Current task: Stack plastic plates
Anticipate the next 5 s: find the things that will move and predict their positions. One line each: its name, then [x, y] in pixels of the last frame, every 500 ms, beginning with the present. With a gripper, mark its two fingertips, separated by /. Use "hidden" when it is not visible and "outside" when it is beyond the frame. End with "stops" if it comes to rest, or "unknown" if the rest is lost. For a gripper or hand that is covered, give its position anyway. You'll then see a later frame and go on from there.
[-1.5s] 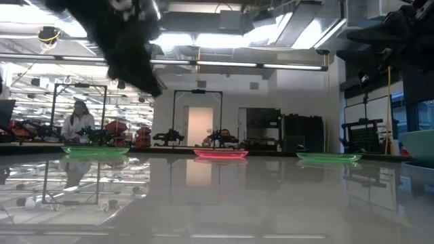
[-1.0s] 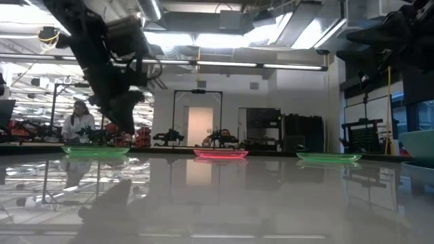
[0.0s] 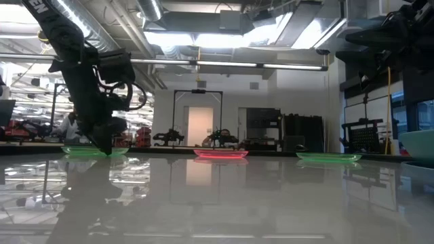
translucent green plate: [96, 151] [122, 147] [148, 143] [194, 101] [241, 58] [388, 58] [427, 58] [427, 82] [428, 107] [428, 126] [428, 126]
robot's left gripper: [106, 152]/[110, 154] [120, 150]/[120, 150] [158, 130]/[158, 130] [190, 70]/[190, 70] [236, 10]/[236, 10] outside outside outside outside [346, 39]/[352, 34] [328, 82]/[334, 79]
robot's right gripper: [349, 40]/[340, 55] [349, 40]/[340, 55] [349, 40]/[340, 55] [349, 40]/[340, 55] [349, 40]/[340, 55] [349, 41]/[340, 56] [349, 42]/[340, 57] [349, 43]/[340, 58] [349, 43]/[340, 58] [349, 43]/[340, 58] [336, 83]/[336, 92]

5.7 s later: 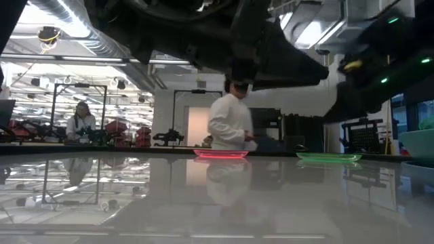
translucent green plate: [428, 126] [428, 126] [428, 126] [428, 126] [428, 126] [424, 126] [418, 127] stops
translucent green plate: [329, 157] [329, 157] [329, 157] [368, 118] [407, 79] [416, 102] [411, 116] [414, 128] stops
teal bowl: [420, 146] [420, 146] [420, 146] [420, 146] [420, 146] [416, 147] [410, 148] stops
robot's left gripper: [320, 80]/[327, 75] [320, 85]/[327, 81] [319, 86]/[326, 82] [296, 72]/[301, 68] [293, 58]/[297, 54] [293, 58]/[297, 54] [293, 58]/[297, 54] [299, 45]/[304, 40] [271, 91]/[276, 90] [245, 123]/[249, 124] [231, 135]/[234, 137]
robot's right gripper: [323, 122]/[329, 123] [315, 155]/[321, 153] [321, 164]/[323, 163] [343, 132]/[343, 132] outside outside outside outside outside/[414, 70] [431, 76]/[400, 82] [376, 95]/[360, 95]

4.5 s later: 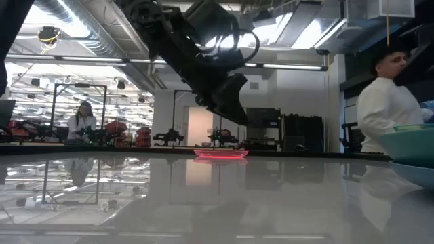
translucent pink plate: [221, 154] [221, 154] [221, 154] [221, 154] [220, 153] [222, 149] [232, 142] [250, 134] [262, 127] [268, 125] [272, 113]
robot's left gripper: [245, 123]/[249, 124] [231, 135]/[234, 137] [223, 146]/[225, 148] [220, 149]/[222, 151] [218, 156]/[219, 158] [221, 155]/[221, 155] [236, 134]/[236, 134] [252, 125]/[252, 125] [263, 115]/[263, 115] [263, 115]/[263, 115] [241, 100]/[240, 102]
robot's right gripper: [431, 76]/[400, 82] [376, 95]/[360, 95] [316, 121]/[311, 118] [298, 126]/[295, 124] [296, 125]/[293, 123] [296, 125]/[293, 123] [293, 104]/[290, 102] [286, 100]/[284, 95] [288, 125]/[281, 115] [287, 123]/[286, 123] [288, 108]/[288, 107]

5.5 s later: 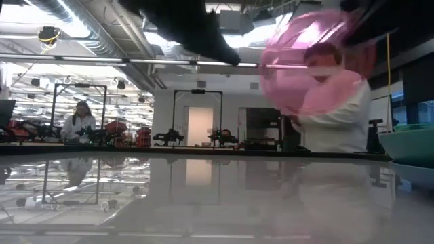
translucent pink plate: [317, 64] [407, 42] [411, 56] [413, 68] [420, 78] hidden hidden hidden hidden hidden hidden
robot's left gripper: [239, 66]/[236, 64] outside outside outside outside outside outside outside [216, 28]/[211, 17] [186, 50]/[180, 43] [157, 68]/[154, 63]
robot's right gripper: [343, 46]/[343, 46] outside outside outside outside outside outside outside outside outside [367, 95]/[354, 98]

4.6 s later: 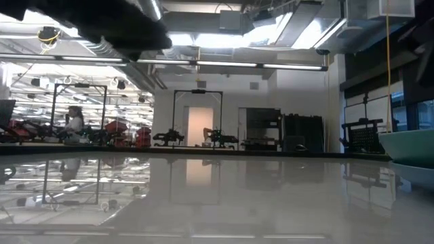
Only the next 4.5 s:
robot's left gripper: [176, 45]/[170, 37] [154, 74]/[151, 70] [133, 71]/[130, 67] [127, 62]/[126, 61] [126, 64]/[126, 63] [121, 66]/[121, 65] [114, 61]/[113, 60] [113, 55]/[112, 54] stops
robot's right gripper: outside/[432, 83] [350, 105]/[338, 107] [301, 97]/[296, 102] [328, 54]/[327, 55] [353, 42]/[352, 42] [347, 65]/[346, 66] stops

